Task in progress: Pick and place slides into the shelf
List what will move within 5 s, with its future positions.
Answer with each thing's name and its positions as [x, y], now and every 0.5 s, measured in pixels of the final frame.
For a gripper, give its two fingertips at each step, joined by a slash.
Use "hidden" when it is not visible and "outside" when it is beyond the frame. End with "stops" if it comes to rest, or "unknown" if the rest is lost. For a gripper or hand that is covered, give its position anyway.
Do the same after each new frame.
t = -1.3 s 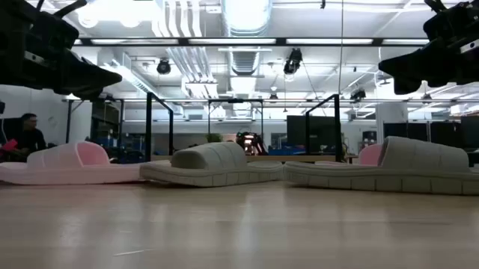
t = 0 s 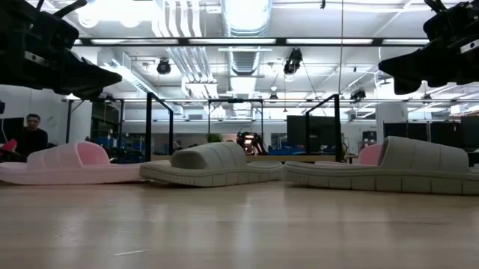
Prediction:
robot's left gripper: [117, 86]/[117, 86] [117, 86]/[117, 86] [117, 86]/[117, 86] [117, 86]/[117, 86] [117, 86]/[117, 86] [117, 86]/[117, 86] [117, 86]/[117, 86] [119, 83]/[119, 83] [124, 56]/[124, 56] [139, 40]/[138, 37] [140, 48]/[141, 44]
robot's right gripper: [379, 66]/[379, 66] [379, 66]/[379, 66] [379, 66]/[379, 66] [379, 66]/[379, 66] [379, 66]/[379, 66] [379, 66]/[379, 66] [379, 66]/[379, 66] [379, 62]/[379, 62] [377, 44]/[376, 45] [364, 30]/[360, 37] [345, 41]/[346, 50]

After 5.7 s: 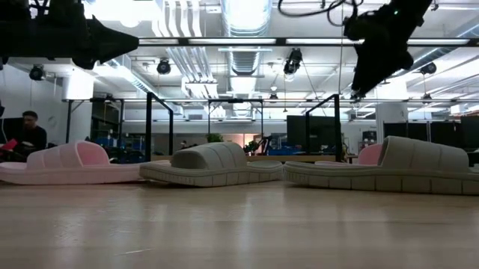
pink slide sandal: [372, 160] [372, 160] [372, 160] [372, 160] [373, 159] [374, 159] [376, 158] [377, 158] [368, 135] [356, 108] [331, 81]
robot's right gripper: [354, 94]/[360, 96] [370, 133]/[377, 129] [378, 151]/[384, 145] [383, 148]/[386, 143] [385, 147]/[386, 145] [384, 150]/[387, 143] [392, 153]/[394, 147] [396, 152]/[396, 152] [389, 142]/[389, 142] [362, 108]/[362, 108] [336, 89]/[336, 89]

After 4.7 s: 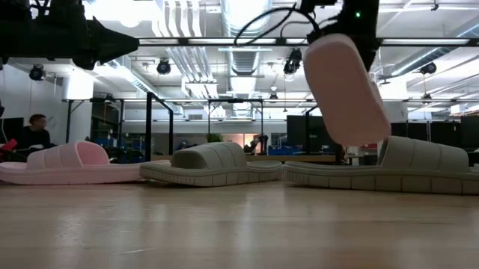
pink slide sandal: [347, 92] [321, 74] [295, 56] [279, 54] [265, 56] [264, 56] [264, 55] [258, 58] [251, 61] [250, 53] [252, 37]
robot's left gripper: [140, 53]/[141, 50] [140, 53]/[141, 50] [140, 53]/[141, 50] [143, 34]/[141, 33] [185, 22]/[181, 32] [233, 21]/[230, 38] [254, 33]/[253, 52] [253, 40]/[253, 44] [247, 50]/[247, 53] [239, 52]/[239, 56] [241, 18]/[241, 21]
robot's right gripper: [351, 96]/[351, 96] [323, 82]/[323, 82] [293, 67]/[293, 67] [267, 63]/[267, 63] [263, 65]/[263, 65] [262, 65]/[262, 65] [261, 65]/[261, 65] [260, 65]/[260, 65] [262, 55]/[262, 55] [283, 13]/[281, 13] outside

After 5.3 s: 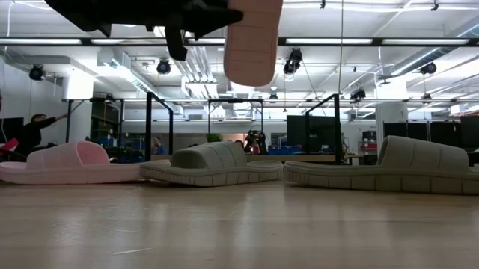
pink slide sandal: [254, 27] [252, 25] [253, 22] [252, 22] [252, 22] [254, 26] [258, 37] [258, 52] [258, 67] [257, 72] [257, 71]
robot's left gripper: [240, 9]/[240, 12] [239, 6]/[239, 8] [240, 1]/[240, 4] [240, 1]/[240, 4] [240, 2]/[240, 4] [237, 5]/[238, 11] [213, 5]/[211, 9] [226, 33]/[227, 46] [237, 37]/[238, 51] [237, 44]/[237, 46] [238, 37]/[238, 52]
robot's right gripper: outside [304, 7]/outside outside [263, 10]/outside [263, 13]/[262, 8] [264, 17]/[263, 13] [268, 44]/[267, 40] [259, 72]/[259, 69] stops

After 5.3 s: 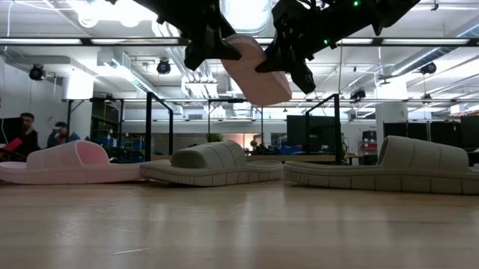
pink slide sandal: [257, 70] [256, 68] [228, 71] [204, 96] [193, 111] [187, 125] [187, 138] [187, 145] stops
robot's left gripper: [237, 39]/[238, 54] [237, 46]/[237, 49] [218, 54]/[219, 57] [199, 78]/[199, 81] [187, 95]/[187, 98] [184, 109]/[184, 113] [188, 121]/[187, 129] [190, 132]/[187, 145] [193, 120]/[188, 128] [199, 107]/[199, 120] [198, 125]/[196, 139]
robot's right gripper: [257, 68]/[256, 65] [256, 64]/[256, 60] [266, 48]/[271, 36] [279, 31]/[285, 24] [279, 33]/[285, 26] [279, 33]/[285, 26] [279, 33]/[285, 27] [279, 38]/[285, 31] stops

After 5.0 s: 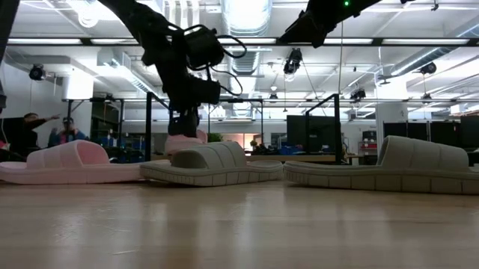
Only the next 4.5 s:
robot's left gripper: [198, 125]/[196, 139] [195, 130]/[195, 137] [194, 133]/[194, 133] [191, 132]/[191, 132] [188, 135]/[188, 136] [190, 131]/[187, 139] [201, 118]/[198, 126] [194, 89]/[197, 89] [168, 95]/[170, 89] [119, 118]/[122, 115]

